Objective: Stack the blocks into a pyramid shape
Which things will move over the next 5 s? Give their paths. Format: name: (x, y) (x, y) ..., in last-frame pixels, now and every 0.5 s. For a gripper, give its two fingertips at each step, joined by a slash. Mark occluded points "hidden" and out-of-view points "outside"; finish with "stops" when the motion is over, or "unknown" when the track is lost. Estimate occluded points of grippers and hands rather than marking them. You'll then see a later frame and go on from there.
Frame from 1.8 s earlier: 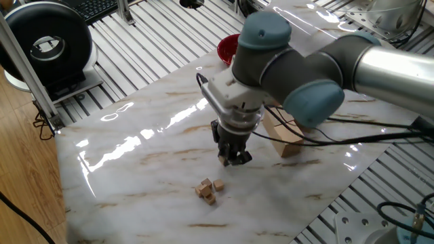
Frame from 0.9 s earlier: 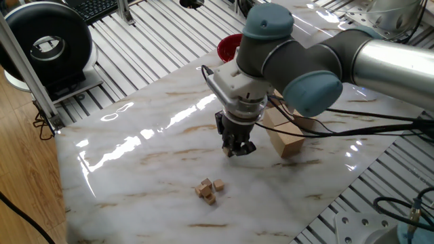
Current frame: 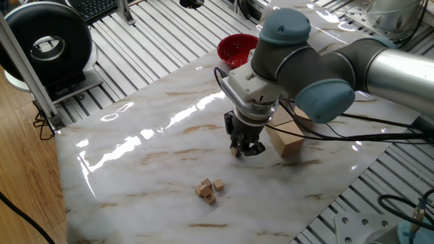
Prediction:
small wooden cube: (235, 152) (237, 152) (239, 152) (241, 152) (243, 152) (240, 150) (237, 148) (236, 145) (235, 142) (235, 135) (233, 127)
gripper: (236, 152)/(235, 150) (239, 152)/(238, 151) (240, 152)/(239, 151) (243, 154)/(242, 152) (245, 154)/(243, 152) (240, 151)/(239, 150) (234, 150)/(234, 149) (235, 148)/(235, 148) (235, 144)/(235, 144) (235, 137)/(235, 137) (234, 130)/(234, 130)

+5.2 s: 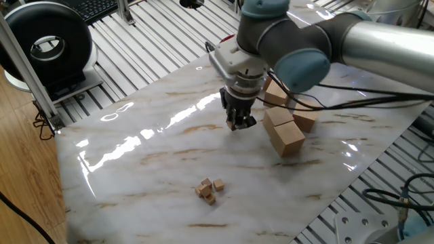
small wooden cube: (231, 125) (227, 120) (224, 121) stops
gripper: (232, 126)/(232, 126) (227, 121)/(227, 121) (223, 121)/(222, 121) (220, 123)/(219, 123) (219, 124)/(219, 123) (221, 125)/(218, 122) (224, 126)/(218, 120) (224, 127)/(217, 119) (225, 127)/(216, 118) stops

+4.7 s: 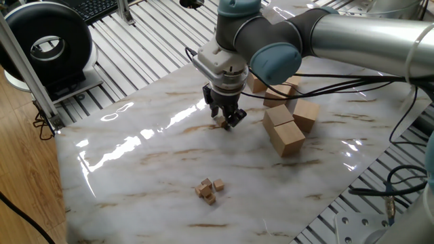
gripper: (227, 127)/(214, 116) (228, 126)/(216, 114) (231, 125)/(219, 112) (227, 128)/(218, 113) (215, 143)/(211, 127) (207, 158)/(208, 142) (198, 166)/(205, 152) (189, 169)/(200, 158) (184, 168)/(195, 161) (191, 165)/(202, 155) (194, 161)/(203, 153)

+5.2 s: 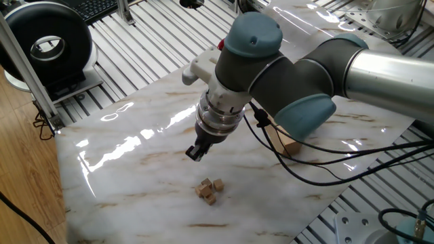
gripper: (196, 159)/(203, 151) (199, 157)/(206, 150) (197, 161)/(203, 154) (193, 164)/(199, 157) (195, 166)/(202, 161) (188, 174)/(196, 169) (190, 172)/(201, 167) (195, 172)/(208, 165) (193, 174)/(204, 169) (192, 176)/(203, 172) (193, 182)/(204, 177)

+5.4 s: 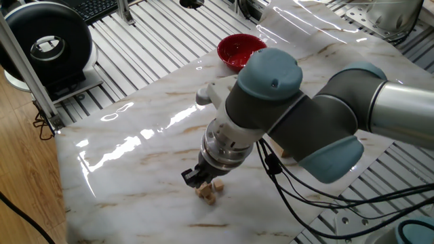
small wooden cube: (205, 191) (205, 191) (205, 191) (205, 192) (205, 192) (204, 191) (203, 190) (203, 179) (204, 166) (204, 152) (208, 148)
gripper: (196, 184)/(207, 179) (197, 186)/(209, 181) (195, 189)/(207, 184) (197, 190)/(207, 186) (199, 190)/(205, 187) (199, 189)/(203, 187) (198, 186)/(202, 184) (196, 180)/(200, 179) (197, 165)/(199, 163) (199, 152)/(202, 150) (204, 145)/(206, 143)

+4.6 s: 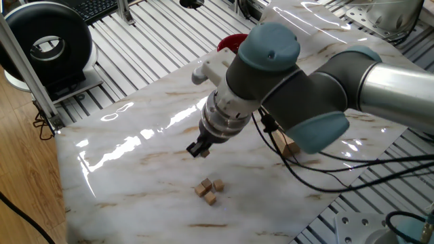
small wooden cube: (204, 152) (209, 147) (213, 142) (216, 138) (214, 135) (210, 132) (207, 130) (206, 125) (205, 118) (201, 112) (194, 108)
gripper: (200, 151)/(202, 149) (205, 144)/(206, 143) (210, 140)/(210, 140) (212, 137)/(212, 137) (212, 134)/(212, 134) (207, 131)/(207, 131) (203, 128)/(204, 128) (203, 126)/(203, 125) (202, 117)/(202, 117) (199, 112)/(199, 112) (191, 109)/(191, 109)

